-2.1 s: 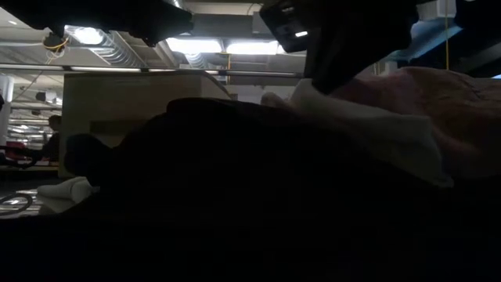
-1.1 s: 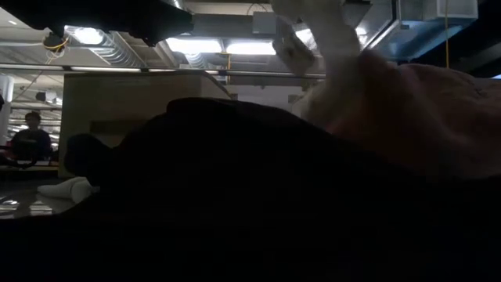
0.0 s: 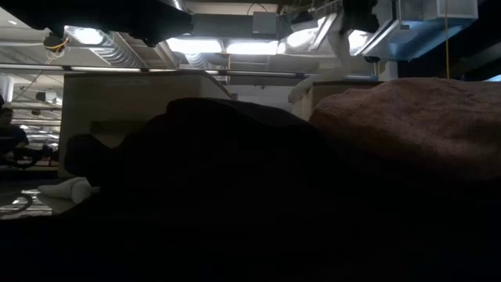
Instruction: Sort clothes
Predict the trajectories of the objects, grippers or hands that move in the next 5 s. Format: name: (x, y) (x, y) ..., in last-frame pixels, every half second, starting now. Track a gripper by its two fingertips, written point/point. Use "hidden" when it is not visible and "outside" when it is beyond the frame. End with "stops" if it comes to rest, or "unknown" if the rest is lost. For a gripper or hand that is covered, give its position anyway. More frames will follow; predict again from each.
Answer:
robot's left gripper: (192, 26)/(190, 19) (191, 32)/(189, 25) (191, 34)/(189, 28) stops
robot's right gripper: (339, 23)/(339, 23) (341, 33)/(340, 28) (320, 29)/(314, 32) (294, 26)/(284, 28) (226, 64)/(225, 66) (151, 90)/(160, 90) (177, 154)/(176, 148) (192, 171)/(190, 163) (193, 137)/(193, 136) (238, 70)/(237, 68) (294, 17)/(293, 15)

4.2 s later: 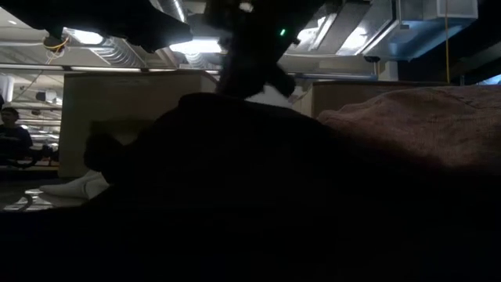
gray striped sock: hidden hidden hidden (353, 68) (355, 80) hidden hidden hidden hidden hidden hidden
robot's right gripper: (210, 101)/(210, 100) (266, 45)/(266, 44) (319, 9)/(319, 7) (348, 41)/(348, 40) (348, 54)/(347, 50) (308, 39)/(304, 37) (237, 65)/(230, 58) (158, 89)/(155, 82) (149, 132)/(148, 125) (151, 137)/(151, 135) (151, 154)/(151, 150)

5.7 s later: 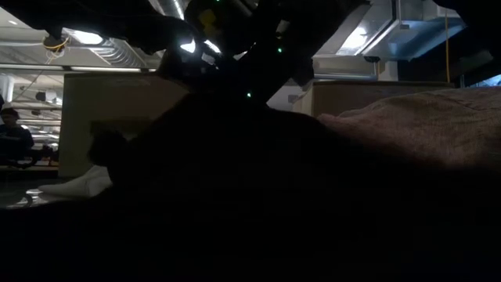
robot's left gripper: (190, 39)/(189, 33) (190, 39)/(189, 33) (190, 40)/(188, 34) (190, 40)/(188, 34) (190, 40)/(188, 34) (190, 41)/(188, 35) (190, 40)/(188, 34) (185, 37)/(184, 31) (167, 22)/(165, 14) stops
robot's right gripper: (155, 165)/(155, 164) (198, 93)/(198, 93) (279, 26)/(279, 25) (344, 18)/(344, 18) (352, 43)/(352, 42) (334, 49)/(334, 45) (270, 25)/(267, 21) (204, 48)/(202, 44) (135, 110)/(142, 103) (108, 143)/(120, 137) (117, 175)/(126, 168)

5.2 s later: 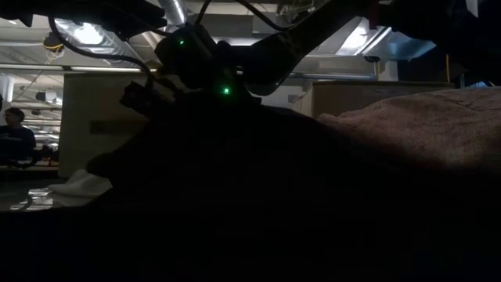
white cloth: (93, 184) (117, 163) (182, 113) (271, 66) (338, 47) (376, 63) hidden hidden hidden hidden hidden
robot's right gripper: (118, 173)/(120, 171) (123, 140)/(123, 139) (174, 80)/(174, 80) (262, 26)/(262, 25) (343, 2)/(343, 1) (366, 25)/(366, 24) (356, 47)/(357, 43) (317, 28)/(312, 30) (283, 73)/(257, 72) (267, 130)/(237, 124) (253, 133)/(249, 132)

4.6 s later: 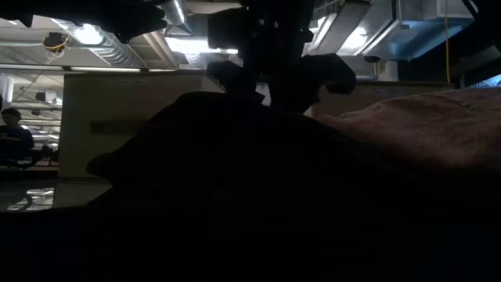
black sock: hidden hidden (239, 74) (255, 33) (317, 51) (366, 88) hidden hidden hidden hidden hidden
robot's right gripper: (265, 135)/(238, 129) (251, 132)/(250, 132) (252, 71)/(251, 71) outside (332, 10)/(332, 9) (361, 62)/(361, 61) (362, 72)/(359, 66) (302, 42)/(296, 42) (286, 94)/(272, 89) (281, 159)/(263, 151) (277, 174)/(270, 170)

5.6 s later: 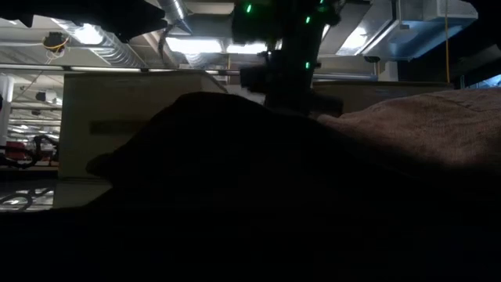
pink cloth: (421, 140) (421, 140) (421, 140) (421, 140) (421, 140) (421, 140) (421, 140) (422, 143) (423, 146) (421, 151) (419, 157)
large black garment: (249, 193) (249, 193) (249, 193) (249, 193) (249, 193) (249, 193) (249, 193) (246, 197) (243, 201) (252, 164) (267, 100)
black sock: hidden (303, 70) (326, 61) (350, 53) hidden hidden hidden hidden hidden hidden hidden
robot's right gripper: (277, 142)/(277, 142) (286, 54)/(285, 54) (318, 4)/(318, 3) (338, 33)/(338, 33) (336, 50)/(334, 46) (295, 1)/(284, 7) (269, 11)/(239, 27) (277, 123)/(235, 130) (251, 167)/(246, 166) (238, 86)/(237, 85) outside

